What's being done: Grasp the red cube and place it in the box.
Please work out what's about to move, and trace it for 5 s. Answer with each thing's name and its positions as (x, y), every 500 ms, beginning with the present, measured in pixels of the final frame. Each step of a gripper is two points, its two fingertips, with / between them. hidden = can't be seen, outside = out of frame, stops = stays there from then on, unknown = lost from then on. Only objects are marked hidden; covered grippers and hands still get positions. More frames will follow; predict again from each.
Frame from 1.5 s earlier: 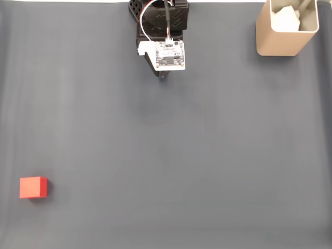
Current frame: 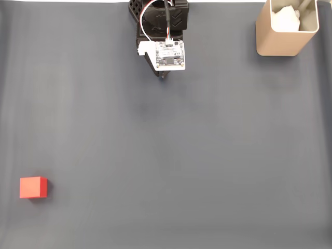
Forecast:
black robot gripper: (158, 76)/(163, 78) (158, 76)/(163, 78) (158, 76)/(163, 78) (158, 76)/(163, 78) (158, 77)/(163, 79) (159, 90)/(164, 92) (152, 103)/(158, 104) (132, 109)/(139, 112) (89, 117)/(99, 124) (46, 125)/(59, 136) (15, 135)/(35, 151)

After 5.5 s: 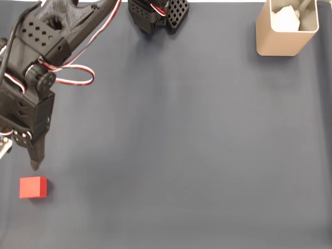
red cube: (33, 187) (33, 187) (33, 187) (33, 187) (33, 187) (34, 188) (35, 188) (36, 188) (38, 189) (43, 193) (42, 193)
black robot gripper: (4, 147)/(35, 170) (8, 157)/(52, 184) (13, 166)/(60, 193) (15, 174)/(62, 199) (17, 182)/(65, 205) (19, 182)/(68, 203) (22, 181)/(71, 200) (21, 178)/(71, 197) (22, 180)/(72, 198) (30, 186)/(79, 202) (27, 187)/(75, 206)

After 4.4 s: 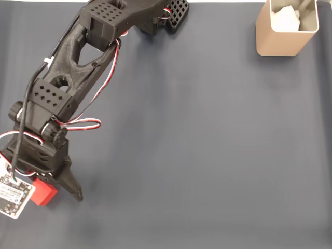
red cube: (44, 192) (43, 193) (42, 194) (39, 193) (35, 192) (33, 189) (34, 185) (44, 173) hidden (150, 121) (192, 94)
black robot gripper: (31, 186)/(80, 201) (27, 187)/(76, 205) (24, 188)/(71, 209) (23, 189)/(64, 209) (24, 190)/(52, 205) (25, 189)/(46, 200) (25, 185)/(46, 196) (34, 174)/(57, 184) (76, 159)/(101, 164) (126, 134)/(153, 134) (179, 106)/(206, 94)

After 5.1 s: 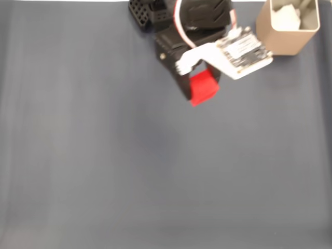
red cube: (203, 87) (229, 67) (255, 47) (271, 27) (288, 11) (299, 3) stops
black robot gripper: (189, 100)/(216, 86) (219, 80)/(242, 64) (249, 61)/(268, 42) (267, 41)/(283, 22) (287, 25)/(298, 5) (300, 12)/(307, 1) (303, 9)/(309, 0) (301, 11)/(308, 0) stops

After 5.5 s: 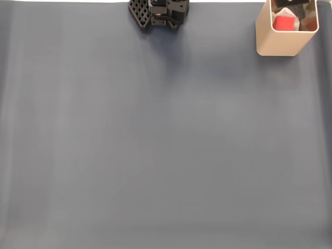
black robot gripper: (303, 19)/(309, 0) (303, 18)/(308, 0) (303, 21)/(308, 4) (293, 45)/(298, 36) (237, 91)/(242, 88) (181, 111)/(187, 111) (156, 108)/(162, 109) (163, 100)/(169, 101) (167, 97)/(172, 98) (163, 90)/(169, 91) (161, 80)/(166, 81)

